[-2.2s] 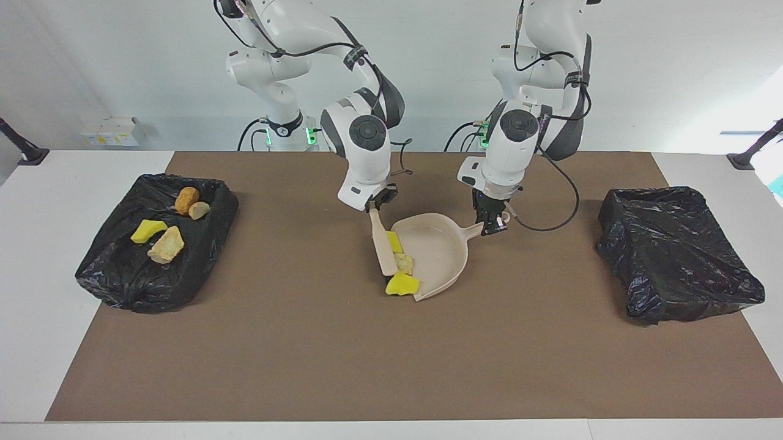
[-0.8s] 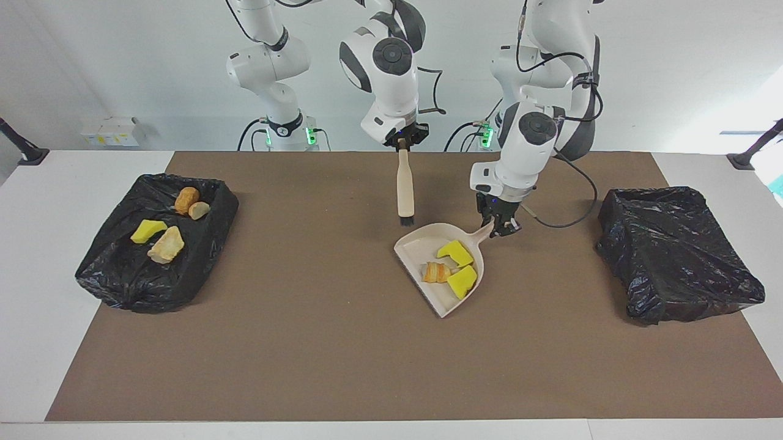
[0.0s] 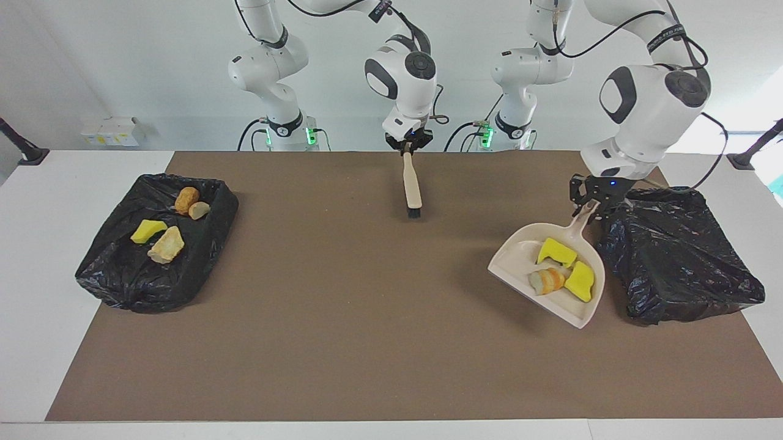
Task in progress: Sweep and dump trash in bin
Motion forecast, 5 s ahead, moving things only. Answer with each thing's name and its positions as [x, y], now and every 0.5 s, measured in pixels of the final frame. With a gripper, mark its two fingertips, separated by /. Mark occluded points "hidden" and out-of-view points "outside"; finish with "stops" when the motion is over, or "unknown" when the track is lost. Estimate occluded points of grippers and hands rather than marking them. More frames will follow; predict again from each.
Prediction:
beige dustpan: [551, 270] [636, 258] [690, 233] [729, 219] [742, 222] [752, 220] [734, 209] [683, 225] [604, 251] [517, 264] [453, 283]
yellow sponge piece: [557, 251] [636, 241] [692, 216] [724, 205] [711, 220] [700, 235] [701, 235] hidden [700, 235] stops
yellow sponge piece: [580, 281] [666, 269] [723, 244] [753, 234] [732, 249] [708, 262] stops
bread piece: [547, 280] [632, 269] [684, 244] [703, 234] [680, 247] [669, 254] [669, 253] hidden hidden [669, 253] [669, 253]
robot's left gripper: [577, 215]/[589, 221] [655, 202]/[668, 207] [727, 171]/[741, 176] [782, 163]/outside outside outside outside [737, 158]/[752, 166] [613, 183]/[629, 186] [513, 200]/[528, 201] [445, 230]/[457, 231]
robot's right gripper: [403, 155]/[411, 154] [403, 161]/[411, 161] [398, 159]/[421, 159] [381, 148]/[413, 148] [335, 145]/[372, 140] [262, 150]/[302, 138] [216, 153]/[260, 146] [190, 154]/[236, 155] [188, 155]/[234, 155] [202, 154]/[245, 152] [199, 155]/[243, 154]

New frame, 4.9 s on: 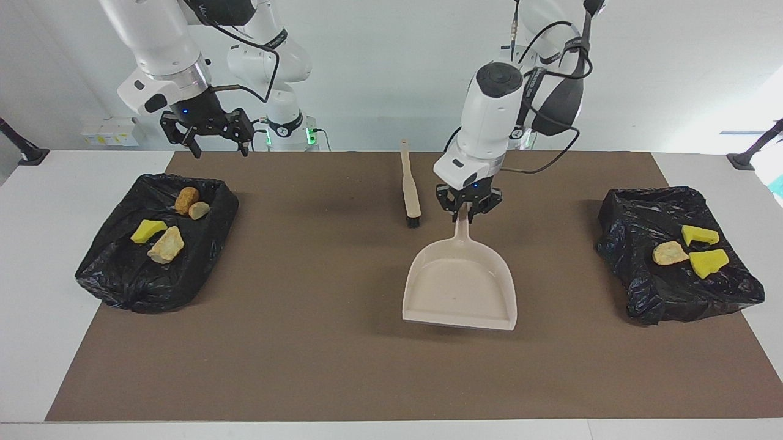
beige dustpan: [460, 279] [425, 300] stops
robot's left gripper: [455, 220]/[468, 221] [425, 245]/[437, 246] [418, 251]/[429, 252] [414, 255]/[428, 255] [422, 252]/[457, 250] [495, 234]/[533, 230] [552, 193]/[592, 189] [577, 157]/[618, 153] [585, 132]/[625, 129] [588, 132]/[628, 129] [594, 130]/[634, 127]

